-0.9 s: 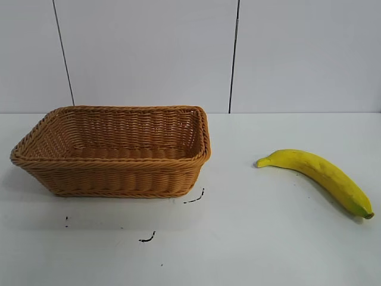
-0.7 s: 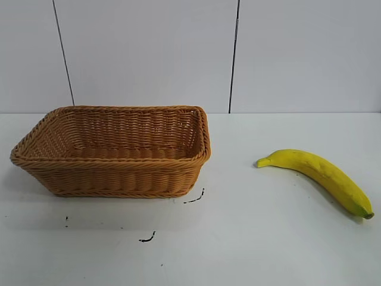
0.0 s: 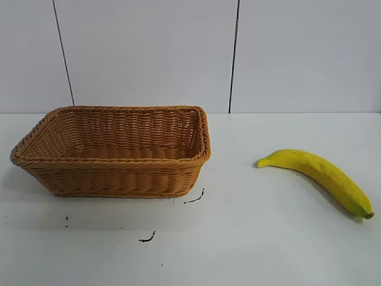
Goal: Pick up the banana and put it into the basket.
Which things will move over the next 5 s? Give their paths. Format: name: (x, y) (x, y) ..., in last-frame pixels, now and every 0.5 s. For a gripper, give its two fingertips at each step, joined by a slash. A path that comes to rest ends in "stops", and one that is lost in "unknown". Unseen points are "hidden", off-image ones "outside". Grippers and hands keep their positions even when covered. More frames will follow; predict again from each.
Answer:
yellow banana: (324, 176) (324, 176) (324, 176) (324, 176) (324, 176) (324, 176) (324, 176) (326, 157) (323, 92) (267, 62) (191, 51)
black robot gripper: outside outside (375, 79)/(380, 70) (344, 95)/(376, 86) (323, 119)/(361, 106) (309, 156)/(343, 141) (301, 182)/(330, 167) (310, 162)/(333, 149) (310, 97)/(334, 86) (255, 69)/(277, 58) (181, 59)/(199, 47)

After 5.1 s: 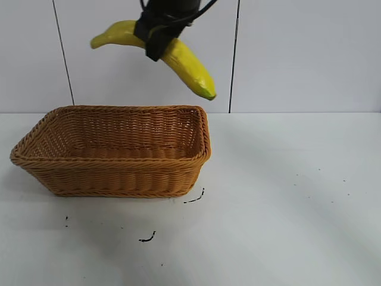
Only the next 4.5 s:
yellow banana: (163, 51) (106, 83) (111, 118) (98, 134) (108, 149) stops
black robot gripper: (153, 60)/(168, 48) (96, 97)/(111, 87) (102, 135)/(115, 123) (99, 138)/(109, 127) (108, 77)/(153, 66) (201, 72)/(245, 68) (264, 67)/(308, 65) (319, 57)/(361, 55) outside outside

